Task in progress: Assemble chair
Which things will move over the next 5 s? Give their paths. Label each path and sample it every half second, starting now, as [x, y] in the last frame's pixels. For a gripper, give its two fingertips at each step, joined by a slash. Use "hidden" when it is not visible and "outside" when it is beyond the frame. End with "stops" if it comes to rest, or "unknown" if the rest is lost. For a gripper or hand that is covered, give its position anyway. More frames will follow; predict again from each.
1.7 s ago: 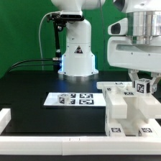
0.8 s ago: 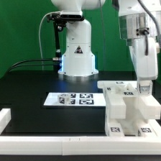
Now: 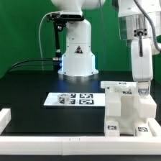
gripper: [144, 87]/[144, 93] [144, 87]/[145, 95] [143, 75]/[146, 81] [136, 75]/[140, 80] [119, 71]/[131, 73] [100, 75]/[107, 78] [97, 78]/[98, 83] [78, 84]/[77, 89] [77, 86]/[76, 92] [66, 88]/[62, 94] [69, 84]/[62, 89]

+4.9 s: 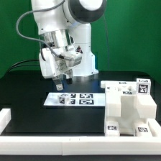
gripper: [68, 86]/[61, 91] [68, 86]/[61, 92] [66, 91]/[59, 98] [69, 93]/[63, 99] [68, 93]/[62, 99] [68, 89]/[59, 93] [64, 90]/[57, 94] [58, 94]/[56, 100] [61, 94]/[62, 100] [62, 90]/[61, 96] [64, 91]/[64, 97]

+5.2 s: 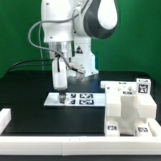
gripper: [63, 93]/[63, 99] [57, 87]/[55, 90] [59, 79]/[53, 81] [57, 81]/[56, 82] [58, 80]/[61, 79] [48, 84]/[50, 84] [46, 87]/[47, 87] [54, 92]/[53, 95] [55, 93]/[54, 96] [64, 93]/[61, 99] [65, 96]/[63, 102]

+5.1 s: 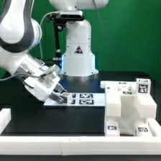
white tagged cube nut: [66, 98] [66, 98] [65, 96] [67, 85] [66, 75] [79, 66] [100, 73] [105, 74] [110, 72] [114, 72] [116, 74]
gripper: [65, 96]/[63, 102] [65, 97]/[63, 101] [62, 96]/[61, 98] [64, 76]/[66, 76] [61, 72]/[64, 73] [73, 63]/[78, 63] [90, 69]/[99, 69] [98, 71]/[108, 71] [103, 68]/[115, 68] [108, 67]/[121, 68] [110, 67]/[122, 67]

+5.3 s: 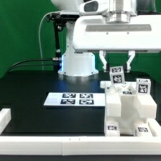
white tagged cube nut: [117, 75] [115, 80] [114, 80] [116, 79] [116, 78] [115, 78] [114, 80] [113, 83] stops
gripper: [111, 72]/[123, 72] [109, 75]/[122, 75] [107, 75]/[120, 75] [110, 73]/[122, 72] [111, 72]/[123, 72] [108, 73]/[121, 74] [106, 75]/[118, 75] [107, 78]/[119, 79] [105, 78]/[121, 79] [99, 78]/[127, 80] [101, 69]/[130, 69]

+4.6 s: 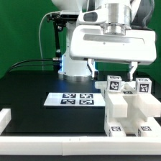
gripper: [98, 79]/[126, 81] [102, 68]/[131, 69] [100, 70]/[129, 70] [96, 73]/[126, 73] [99, 81]/[127, 82] [107, 81]/[119, 82] [108, 81]/[117, 83] [107, 80]/[119, 84] [102, 78]/[129, 80] [100, 81]/[128, 80] [105, 81]/[122, 81]

